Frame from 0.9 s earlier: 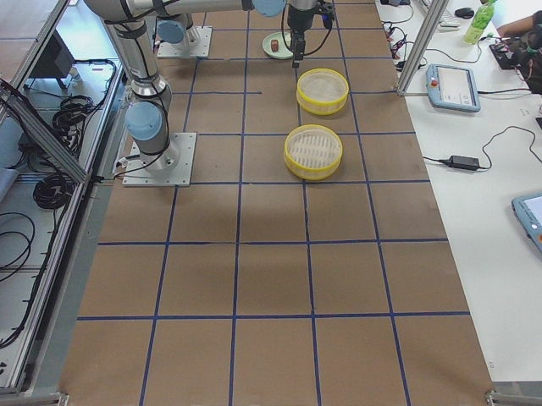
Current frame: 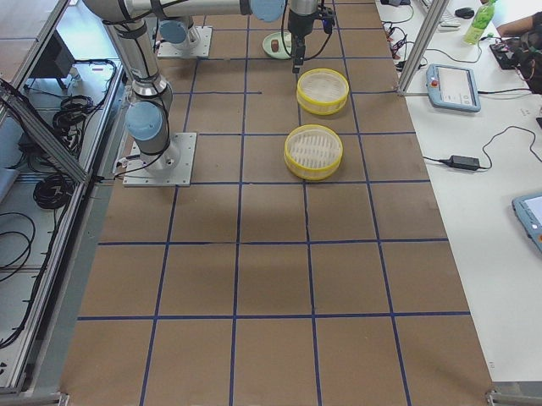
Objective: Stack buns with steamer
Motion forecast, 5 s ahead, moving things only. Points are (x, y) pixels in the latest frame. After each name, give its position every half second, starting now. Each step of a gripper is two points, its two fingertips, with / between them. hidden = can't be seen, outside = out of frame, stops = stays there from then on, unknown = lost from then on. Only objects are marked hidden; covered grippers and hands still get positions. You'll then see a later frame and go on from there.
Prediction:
yellow steamer basket: (313, 152) (313, 152) (313, 152) (313, 152) (313, 152) (313, 152) (313, 152) (317, 146) (325, 133) (329, 119) (327, 101)
white bun: (289, 42) hidden hidden hidden (294, 44) (303, 52) (312, 60) hidden hidden hidden hidden
left gripper: outside outside (289, 39)/(289, 35) (289, 40)/(290, 36) (294, 45)/(295, 41) (303, 52)/(304, 48) (312, 60)/(312, 56) (311, 59)/(313, 56) (299, 51)/(307, 51) (289, 45)/(299, 46) (284, 45)/(290, 44)
right gripper: (296, 73)/(297, 67) (302, 90)/(304, 84) (309, 108)/(311, 101) (317, 132)/(319, 126) (319, 153)/(322, 147) (316, 164)/(318, 158) (313, 175)/(315, 170) (316, 172)/(318, 167) (326, 156)/(328, 152) (330, 139)/(332, 135) (324, 119)/(326, 115)

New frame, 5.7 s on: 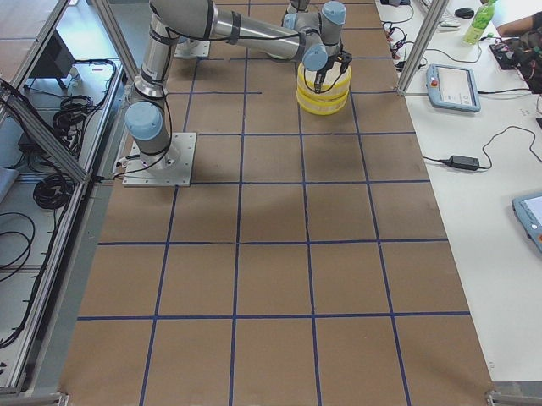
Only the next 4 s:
left gripper: (276, 44)/(278, 40) (294, 41)/(297, 37) (302, 54)/(304, 50) (310, 58)/(312, 55) (316, 54)/(319, 51) outside outside outside outside
right gripper: (317, 92)/(318, 89) (317, 94)/(318, 90) (315, 96)/(316, 91) (317, 98)/(318, 93) (321, 102)/(323, 96) (322, 99)/(324, 92) (321, 92)/(323, 85) (309, 83)/(310, 76) (293, 72)/(295, 66)

